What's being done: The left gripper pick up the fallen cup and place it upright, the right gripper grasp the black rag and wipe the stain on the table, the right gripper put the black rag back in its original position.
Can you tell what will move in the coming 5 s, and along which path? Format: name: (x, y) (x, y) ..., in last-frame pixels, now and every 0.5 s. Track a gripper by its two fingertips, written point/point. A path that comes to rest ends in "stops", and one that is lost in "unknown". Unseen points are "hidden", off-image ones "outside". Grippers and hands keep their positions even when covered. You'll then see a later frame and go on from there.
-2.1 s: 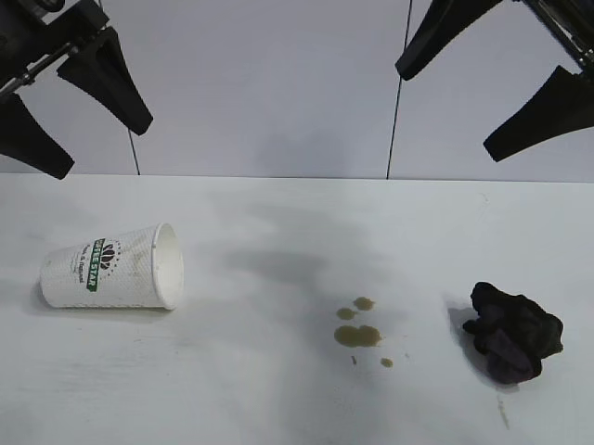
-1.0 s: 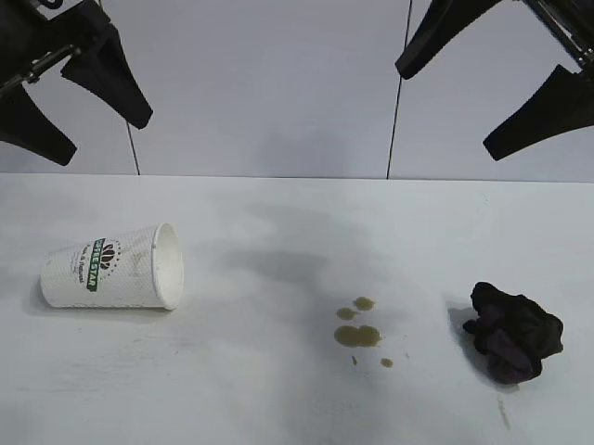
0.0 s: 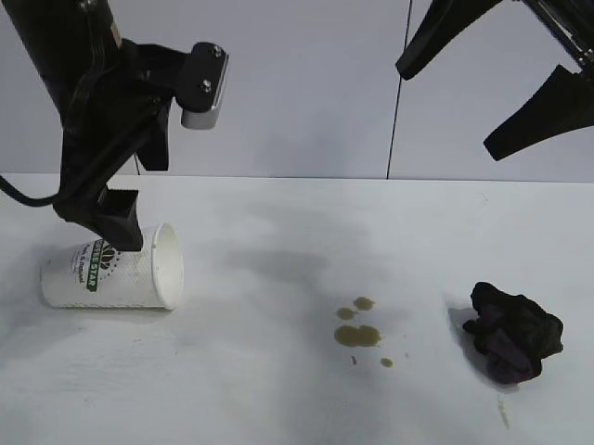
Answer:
white paper cup: (115, 269) (115, 269) (123, 256) (154, 203) (133, 125) (71, 121) (87, 201) (107, 233) (128, 240) (130, 250) (128, 251)
robot's left gripper: (155, 191)/(130, 241) (154, 241)/(131, 289) (164, 257)/(151, 298) (187, 191)/(194, 223) (152, 29)/(157, 29) (77, 82)/(84, 94) (96, 176)/(102, 189) (121, 200)/(123, 233) (142, 203)/(144, 241) (142, 203)/(144, 241) (126, 224)/(126, 258)
robot's right gripper: (423, 92)/(477, 140) (424, 93)/(479, 141) (429, 99)/(484, 145) stops

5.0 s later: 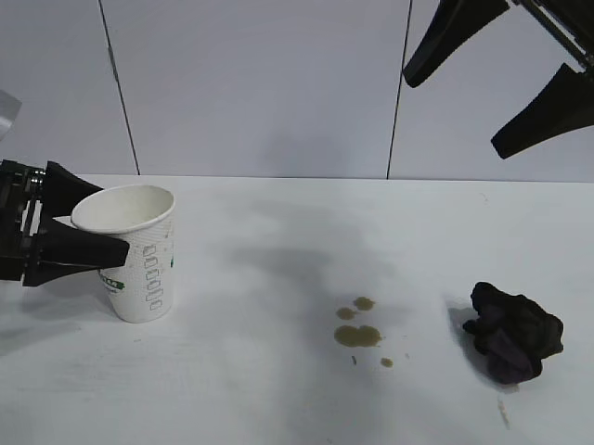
black rag: (512, 332) (512, 332) (512, 332) (512, 332) (512, 332) (512, 332) (512, 332) (512, 332) (512, 332) (512, 332) (494, 325)
robot's left gripper: (126, 222)/(126, 257) (71, 300)/(76, 332) outside outside stops
robot's right gripper: (431, 98)/(485, 140) (430, 98)/(485, 140) (431, 98)/(485, 140) (431, 97)/(484, 139) (435, 104)/(490, 143) (435, 102)/(489, 140) (434, 97)/(487, 135) (441, 108)/(494, 142) (484, 206)/(535, 214) (500, 327)/(550, 326) (517, 340)/(528, 339)

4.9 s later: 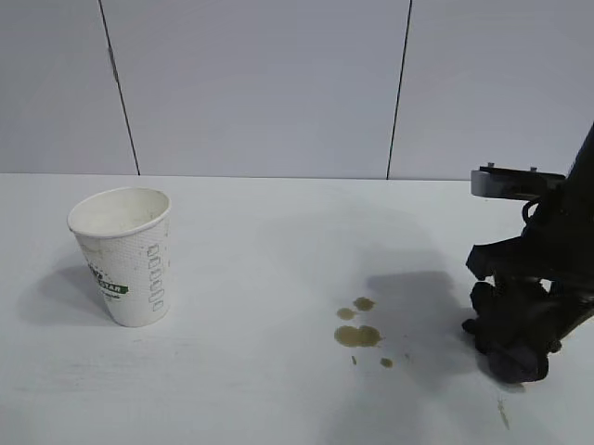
black rag: (511, 332) (405, 290) (341, 310) (392, 336) (409, 329) (371, 328) (417, 303) (398, 309) (331, 305) (399, 286) (383, 310)
robot's right gripper: (512, 344)/(537, 342) (451, 258)/(457, 258) (344, 303)/(350, 302) (383, 349)/(389, 346) (444, 331)/(451, 329) (353, 337)/(359, 335) (402, 283)/(408, 282) (391, 315)/(398, 314) (329, 312)/(335, 310) (415, 297)/(422, 296) (399, 325)/(406, 324)

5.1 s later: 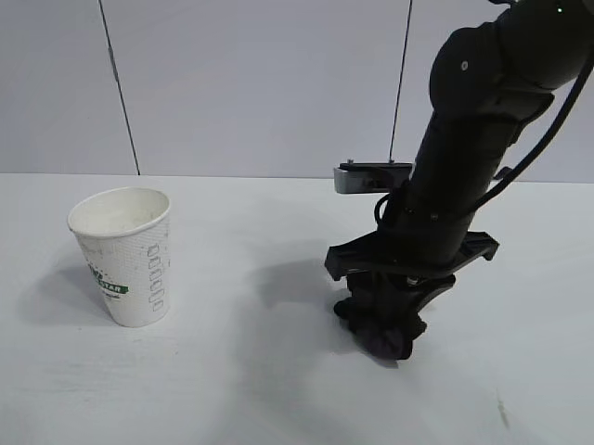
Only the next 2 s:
robot's right gripper: (386, 325)/(392, 324) (354, 323)/(398, 315) (526, 206)/(571, 202) outside outside

